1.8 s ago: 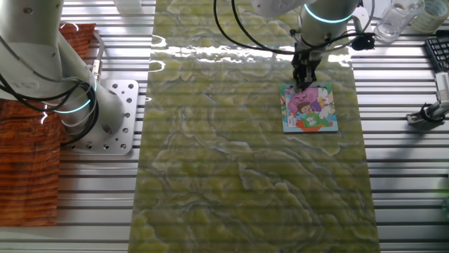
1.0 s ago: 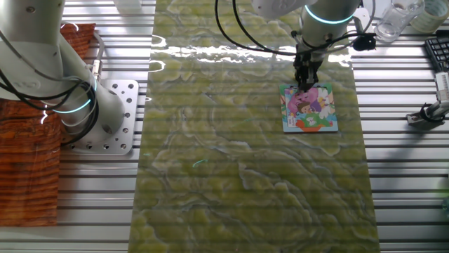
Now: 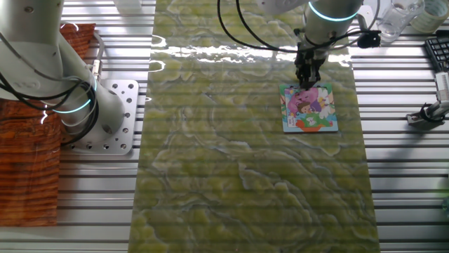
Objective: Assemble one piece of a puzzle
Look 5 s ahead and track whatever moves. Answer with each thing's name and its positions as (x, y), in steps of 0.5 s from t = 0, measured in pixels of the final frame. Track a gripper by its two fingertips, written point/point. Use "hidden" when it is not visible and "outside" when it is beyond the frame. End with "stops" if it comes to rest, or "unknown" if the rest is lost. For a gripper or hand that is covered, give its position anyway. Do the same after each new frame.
gripper: (300, 75)/(302, 87) (301, 79)/(305, 90) (302, 83)/(306, 94) (301, 81)/(307, 98) (300, 81)/(306, 99) (299, 82)/(305, 99) (299, 83)/(306, 100) (300, 83)/(306, 100) (299, 81)/(306, 99) (298, 82)/(305, 100) (301, 79)/(308, 97)

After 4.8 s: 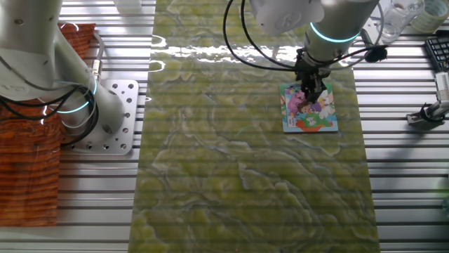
gripper: (299, 82)/(306, 99) (303, 78)/(310, 96) (303, 74)/(309, 92) stops

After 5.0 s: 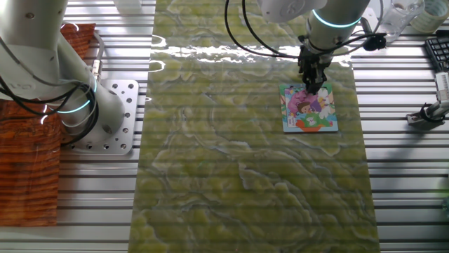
gripper: (303, 74)/(308, 91) (304, 72)/(310, 90) (303, 77)/(309, 94) (303, 78)/(310, 95) (299, 75)/(309, 102) (298, 73)/(308, 102) (296, 73)/(306, 101) stops

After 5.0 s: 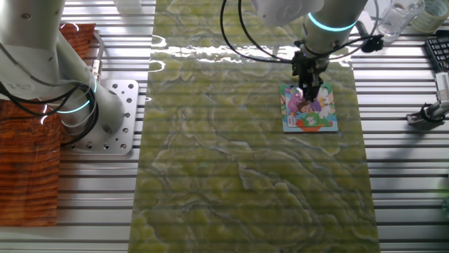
gripper: (296, 77)/(305, 99) (298, 74)/(306, 97) (297, 74)/(303, 93) (298, 76)/(303, 93) (299, 77)/(304, 95) (301, 77)/(305, 93) (304, 86)/(304, 88) (305, 89)/(305, 89) (305, 92)/(305, 92) (305, 94)/(305, 94) (305, 96)/(305, 96)

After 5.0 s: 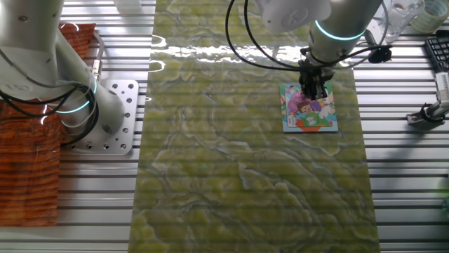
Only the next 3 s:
gripper: (305, 96)/(305, 96) (305, 95)/(305, 95) (306, 88)/(306, 88) (304, 82)/(304, 82) stops

